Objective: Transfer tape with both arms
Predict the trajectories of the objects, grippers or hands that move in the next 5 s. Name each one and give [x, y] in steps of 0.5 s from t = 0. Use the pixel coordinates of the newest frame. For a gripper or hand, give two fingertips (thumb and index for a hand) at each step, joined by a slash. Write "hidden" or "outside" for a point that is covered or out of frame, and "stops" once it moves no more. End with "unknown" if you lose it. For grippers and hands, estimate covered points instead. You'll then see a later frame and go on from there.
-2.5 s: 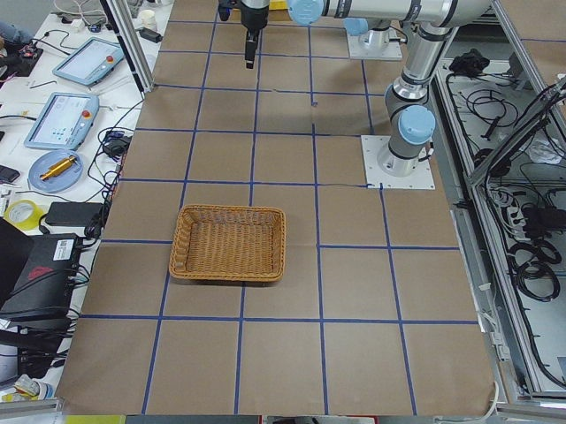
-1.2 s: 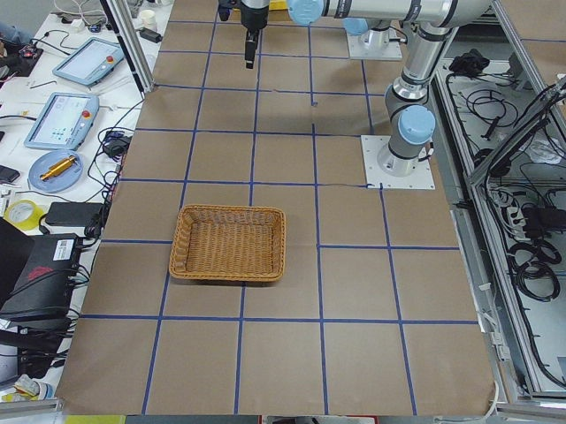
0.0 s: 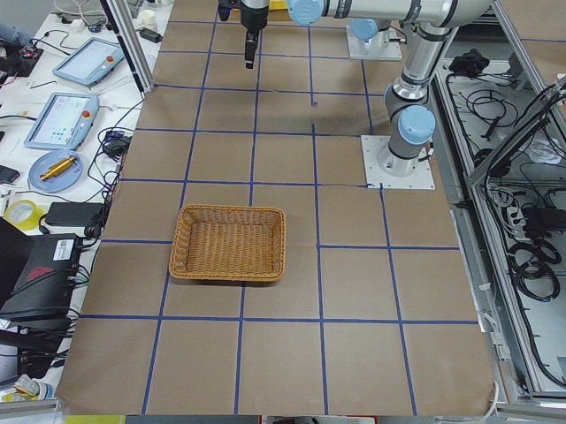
yellow tape roll: hidden hidden [256, 68] [260, 77] [263, 85] [263, 85] [263, 85] [263, 85] [263, 85] [262, 85] [257, 96]
left gripper: [249, 68]/[249, 64] [249, 68]/[249, 64] [248, 68]/[249, 64] [248, 68]/[249, 64] [248, 69]/[248, 64] [247, 73]/[248, 68] [246, 77]/[247, 72] [250, 85]/[250, 78] [256, 94]/[256, 86] [259, 95]/[259, 89] [252, 106]/[254, 101]
right gripper: outside outside [258, 62]/[258, 58] [261, 70]/[261, 65] [264, 77]/[263, 71] outside outside outside outside outside outside

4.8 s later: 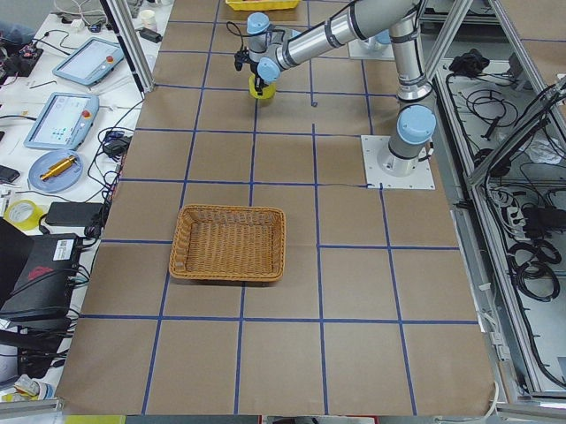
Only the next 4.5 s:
yellow tape roll: [262, 86] [247, 117] [232, 148] [221, 181] [225, 222] [226, 239] stops
left gripper: [259, 95]/[260, 90] [240, 128]/[242, 123] [221, 160]/[224, 156] [206, 196]/[211, 191] [206, 238]/[214, 233] [209, 230]/[214, 225] [213, 188]/[213, 183] [220, 145]/[214, 141] [247, 101]/[244, 97] [269, 64]/[269, 60]
human hand: outside outside outside [37, 2]/[45, 9] [38, 1]/[46, 7] [36, 5]/[43, 11] [31, 13]/[37, 19] [27, 20]/[31, 26] [30, 23]/[33, 29] [33, 26]/[34, 32]

